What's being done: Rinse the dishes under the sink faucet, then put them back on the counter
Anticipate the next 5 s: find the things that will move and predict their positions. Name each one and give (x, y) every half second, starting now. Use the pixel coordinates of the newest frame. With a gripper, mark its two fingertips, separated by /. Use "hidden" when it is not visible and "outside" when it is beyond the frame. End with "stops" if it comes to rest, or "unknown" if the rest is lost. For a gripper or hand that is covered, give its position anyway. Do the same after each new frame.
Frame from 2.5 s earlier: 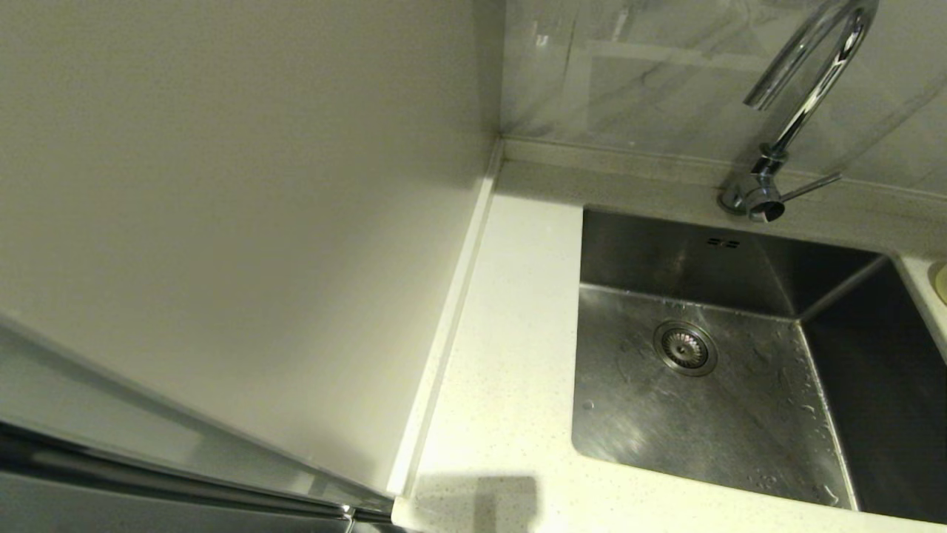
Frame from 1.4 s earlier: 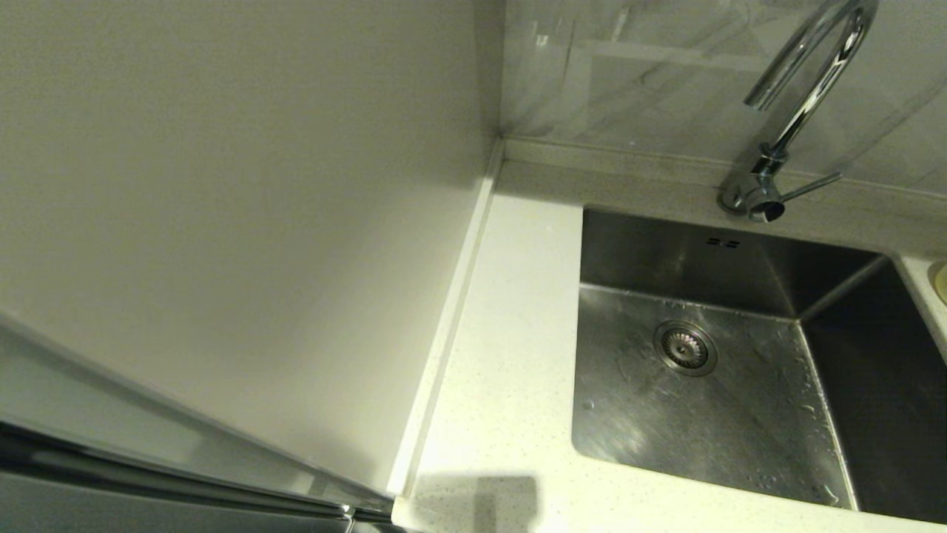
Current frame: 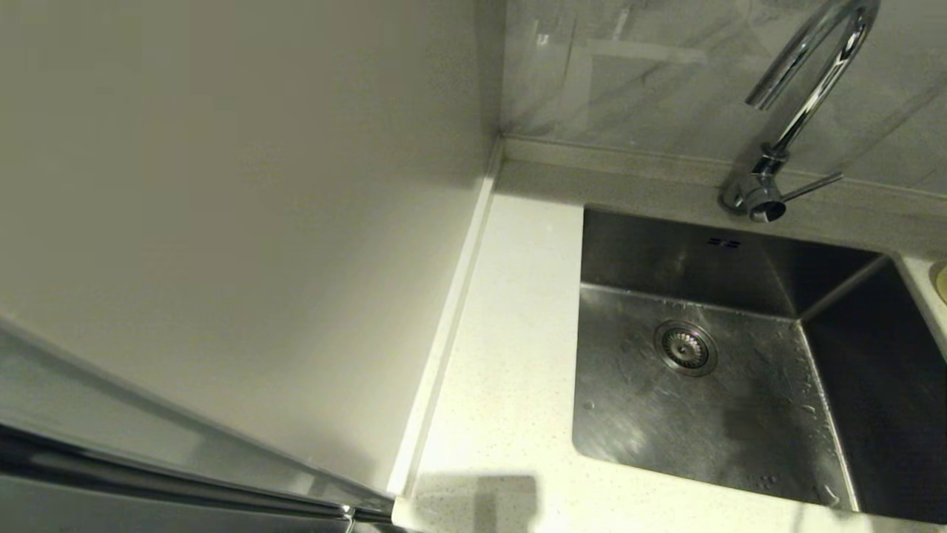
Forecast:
yellow bowl: (944, 283) (944, 283) (944, 283) (944, 283) (944, 283) hidden hidden hidden hidden hidden (933, 307)
robot's right gripper: outside outside outside outside outside (945, 276)/outside (923, 284)/outside (926, 281)/outside outside (935, 284)/(937, 284) (903, 261)/(905, 261)

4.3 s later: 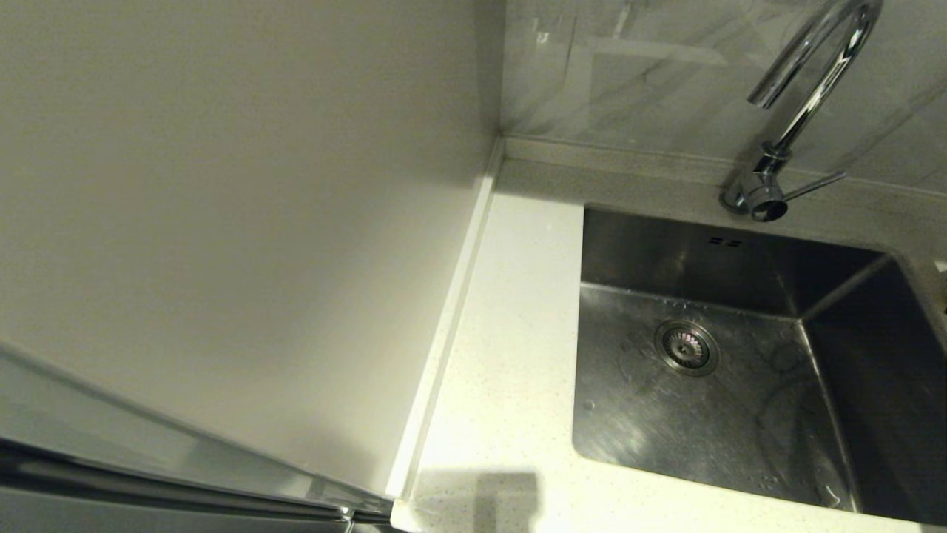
yellow bowl: hidden (944, 296) (904, 333) (861, 358) (835, 352) (811, 343) (797, 346) stops
robot's right gripper: (946, 291)/outside (914, 256)/(915, 256) (863, 322)/(864, 322) (814, 357)/(816, 356) (788, 335)/(789, 334) (768, 337)/(769, 337) (754, 344)/(773, 342) (750, 329)/(796, 329) (792, 288)/(860, 293) (886, 238)/outside outside

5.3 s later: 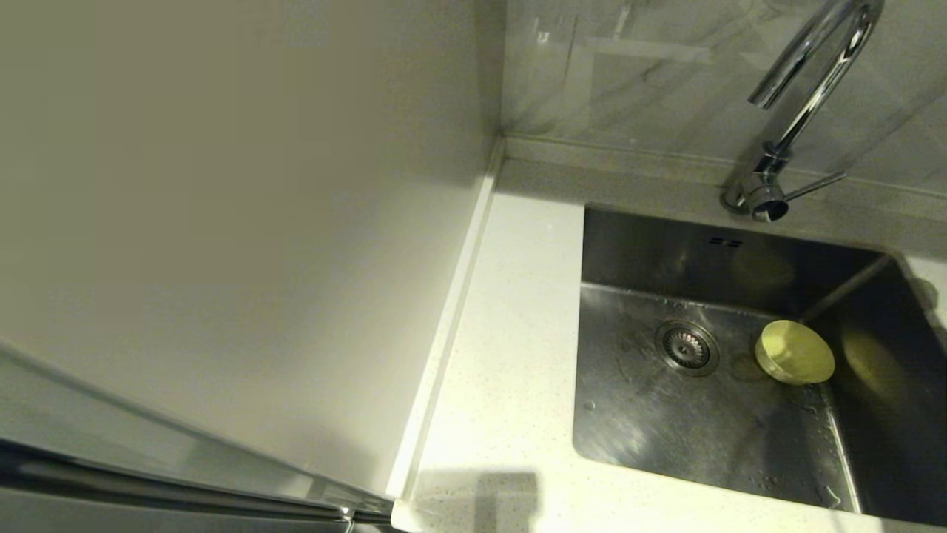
blue-grey bowl: hidden hidden hidden hidden hidden hidden (874, 366) (854, 399) (835, 415) (814, 417) (798, 417)
robot's right gripper: outside outside outside outside outside (922, 330)/(924, 331) (819, 338)/(822, 338) (798, 379)/(800, 379) (778, 395)/(780, 395) (762, 403)/(763, 403) (752, 404)/(759, 405)

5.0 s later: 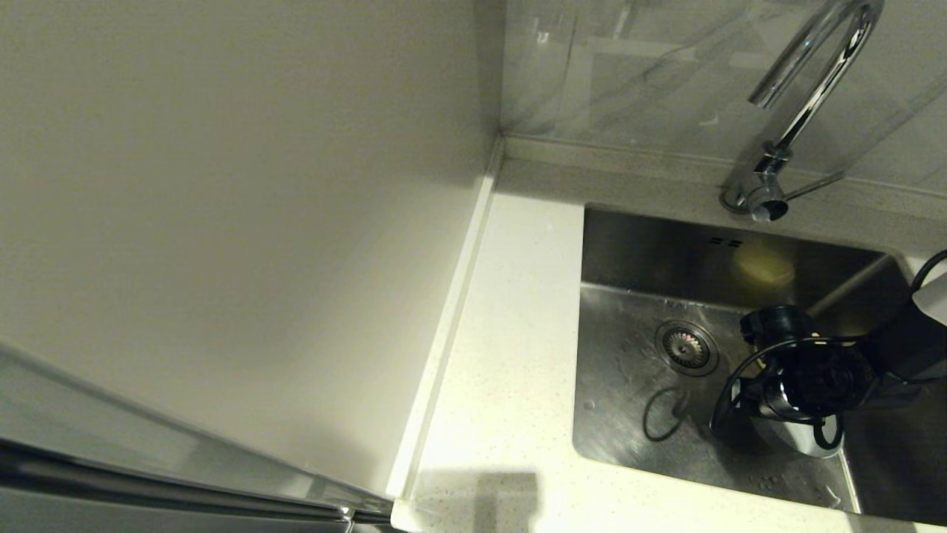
blue-grey bowl: (798, 417) (786, 421) (775, 423) stops
robot's right gripper: (752, 404)/(759, 405) (736, 387)/(782, 395) (790, 331)/(865, 344) outside outside outside outside outside outside outside outside

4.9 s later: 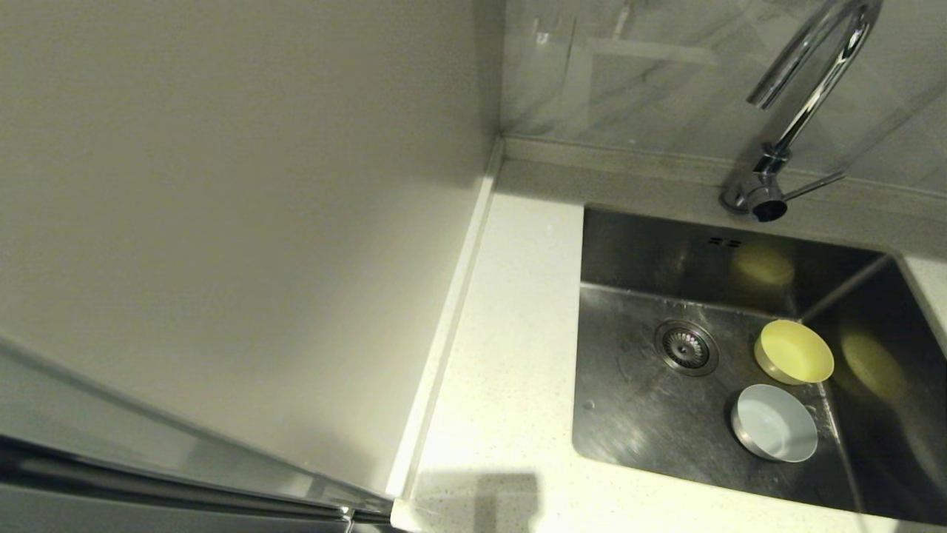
white bowl: hidden (944, 449) (860, 420) (746, 386) (717, 383) (697, 373) (690, 369) stops
robot's right gripper: outside outside (807, 388)/(809, 388) (694, 371)/(696, 371) (675, 375)/(676, 375) (653, 361)/(654, 362) (650, 359)/(652, 359) (650, 363)/(652, 363) (633, 362)/(669, 365) (666, 324)/(721, 339) (766, 302)/(837, 338)

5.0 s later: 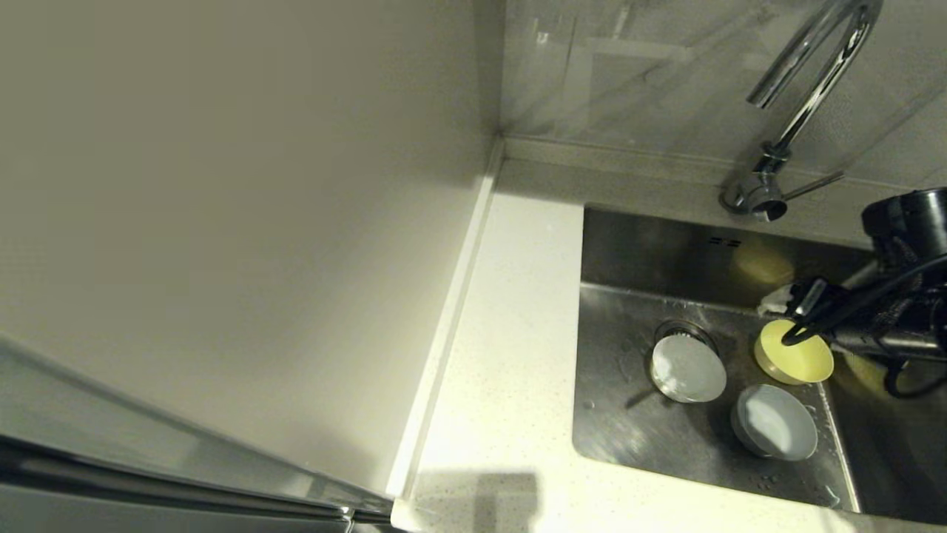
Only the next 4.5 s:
robot's right gripper: (766, 302)/(837, 338) (836, 215)/(846, 222) (845, 157)/(847, 158) (836, 137)/(838, 138) (817, 144)/(819, 145) (803, 158)/(805, 158) (823, 180)/(825, 180) (836, 169)/(838, 169) (811, 169)/(813, 169) (838, 183)/(840, 183)

